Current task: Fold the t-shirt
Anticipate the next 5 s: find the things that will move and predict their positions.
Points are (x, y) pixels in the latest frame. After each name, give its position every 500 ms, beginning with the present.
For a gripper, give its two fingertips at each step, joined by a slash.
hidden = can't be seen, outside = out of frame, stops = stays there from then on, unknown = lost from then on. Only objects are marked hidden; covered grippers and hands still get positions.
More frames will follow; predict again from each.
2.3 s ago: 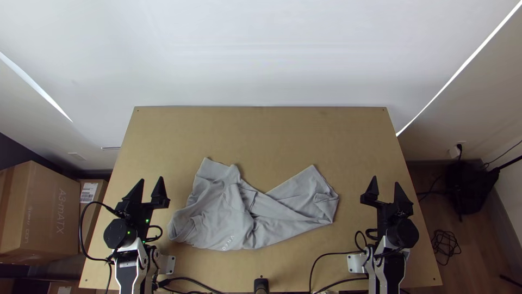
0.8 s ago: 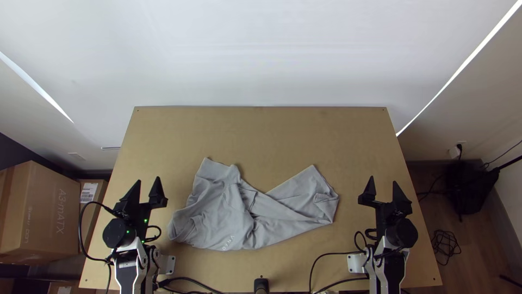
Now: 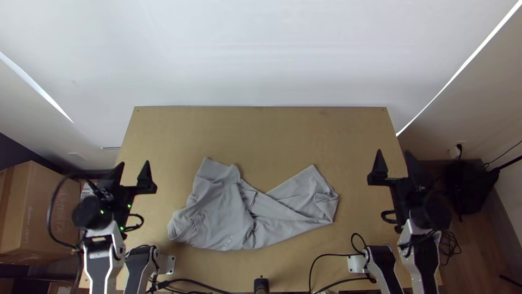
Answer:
gray t-shirt: (250, 210) (250, 210) (250, 210) (250, 210) (250, 210) (250, 210) (261, 198) (278, 181) (306, 161) (312, 162) (310, 161)
robot's left gripper: (126, 162)/(154, 162) (122, 141)/(150, 140) (115, 163)/(143, 159) (110, 166)/(139, 160) (110, 166)/(138, 160) (110, 166)/(138, 160) (134, 169)/(161, 170) (183, 180)/(204, 194) (217, 180)/(234, 198) (266, 180)/(281, 197) (286, 180)/(301, 194)
robot's right gripper: (376, 148)/(406, 149) (325, 117)/(351, 112) (254, 149)/(277, 141) (225, 187)/(246, 178) (223, 199)/(243, 189) (223, 200)/(242, 191) (239, 173)/(260, 168) (294, 124)/(313, 129) (358, 108)/(376, 119) (376, 119)/(394, 131) (379, 119)/(398, 132)

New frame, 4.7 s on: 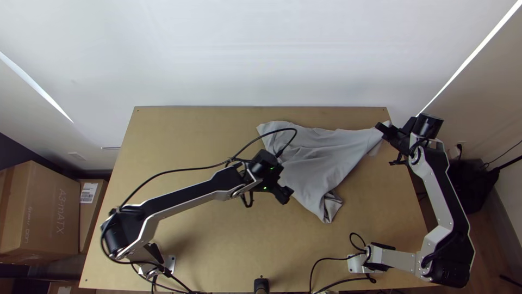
gray t-shirt: (315, 163) (307, 160) (300, 157) (292, 154) (296, 171) (292, 173) (291, 172) (291, 172) (291, 172) (292, 171) (288, 174)
robot's left gripper: (280, 179)/(295, 195) (286, 181)/(301, 195) (276, 170)/(293, 183) (237, 142)/(257, 157) (254, 188)/(267, 204) (271, 159)/(285, 170) (256, 150)/(269, 168) (243, 193)/(247, 217) (253, 197)/(256, 220) (254, 187)/(259, 209) (225, 175)/(238, 201)
robot's right gripper: (375, 122)/(394, 134) (378, 118)/(397, 130) (375, 120)/(395, 131) (361, 127)/(384, 129) (361, 136)/(383, 140) (357, 140)/(378, 145) (357, 140)/(376, 146) (355, 143)/(374, 150) (356, 143)/(375, 151) (356, 143)/(375, 151) (357, 150)/(377, 156)

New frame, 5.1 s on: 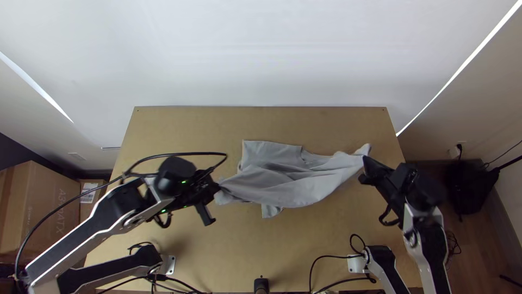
gray t-shirt: (286, 176) (279, 187) (276, 184) (275, 182) (275, 182) (275, 182) (275, 182) (271, 180) (263, 161) (260, 118) (262, 131)
robot's left gripper: (217, 176)/(230, 203) (205, 187)/(218, 213) (217, 178)/(229, 193) (215, 167)/(227, 181) (200, 183)/(214, 195) (204, 192)/(218, 202) (214, 189)/(228, 199) (197, 166)/(213, 173) (186, 132)/(186, 132) (156, 70)/(156, 70) (74, 49)/(117, 61)
robot's right gripper: (353, 153)/(374, 156) (347, 147)/(366, 151) (340, 139)/(357, 148) (340, 135)/(356, 146) (336, 137)/(352, 148) (336, 137)/(352, 148) (336, 137)/(352, 148) (344, 139)/(362, 151) (352, 110)/(374, 120) (370, 49)/(394, 59) (453, 42)/(477, 51)

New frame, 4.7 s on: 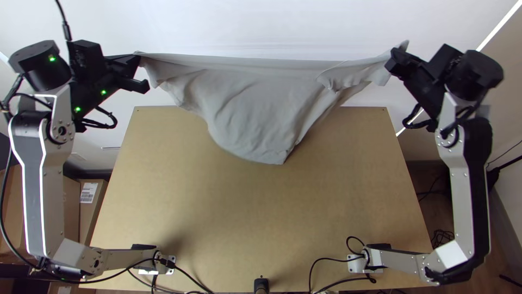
gray t-shirt: (261, 97) (263, 153) (265, 201) (263, 214) (263, 209) (264, 194) (265, 176) stops
robot's left gripper: (141, 56)/(141, 56) (25, 74)/(78, 88) (64, 121)/(104, 128) (144, 151)/(170, 156) (179, 143)/(182, 143) (188, 122)/(188, 122) (180, 112)/(198, 111) (164, 99)/(183, 98) (132, 89)/(157, 88) (128, 95)/(153, 94) (129, 97)/(154, 96)
robot's right gripper: (381, 39)/(406, 50) (518, 88)/outside (437, 107)/(453, 108) (341, 134)/(359, 140) (314, 130)/(331, 138) (308, 114)/(325, 121) (306, 97)/(322, 105) (322, 93)/(341, 102) (353, 131)/(370, 146) (340, 191)/(359, 202) (335, 209)/(354, 218)

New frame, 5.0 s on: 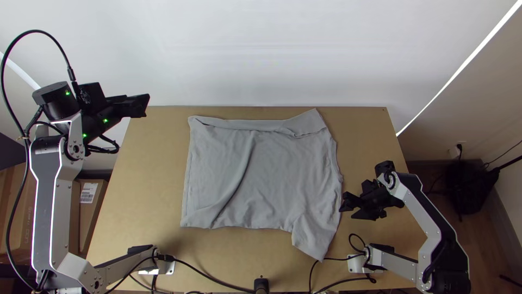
gray t-shirt: (265, 176) (265, 176) (265, 176) (265, 176) (265, 176) (265, 176) (265, 176) (266, 176) (262, 160) (254, 126) (246, 79)
robot's left gripper: (129, 97)/(154, 96) (128, 99)/(153, 98) (138, 127)/(163, 132) (153, 201)/(166, 218) (167, 213)/(178, 226) (174, 220)/(186, 232) (178, 223)/(189, 235) (184, 221)/(195, 233) (170, 174)/(188, 184) (150, 113)/(150, 113) (108, 40)/(108, 40)
robot's right gripper: (335, 209)/(354, 218) (328, 211)/(347, 218) (325, 208)/(344, 212) (326, 207)/(345, 211) (326, 207)/(345, 211) (327, 206)/(346, 210) (327, 205)/(346, 210) (328, 203)/(347, 208) (342, 180)/(360, 186) (348, 111)/(368, 115) (356, 42)/(378, 47)

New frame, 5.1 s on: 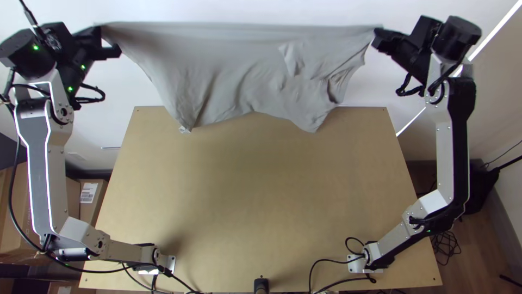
gray t-shirt: (245, 69) (242, 64) (261, 173) (262, 211) (262, 230) (262, 216) (263, 192) (262, 174) (262, 173) (262, 176) (263, 178)
robot's left gripper: (98, 25)/(98, 25) (23, 4)/(23, 4) outside (110, 166)/(136, 165) (157, 168)/(161, 168) (172, 153)/(174, 153) (171, 130)/(188, 129) (178, 115)/(180, 114) (180, 119)/(180, 119) (171, 136)/(187, 133) (172, 148)/(188, 146)
robot's right gripper: (364, 23)/(388, 29) (444, 13)/(470, 23) outside (360, 149)/(380, 151) (329, 150)/(347, 156) (322, 142)/(339, 147) (320, 121)/(337, 126) (318, 106)/(334, 112) (317, 111)/(334, 117) (319, 123)/(337, 129) (319, 137)/(337, 142)

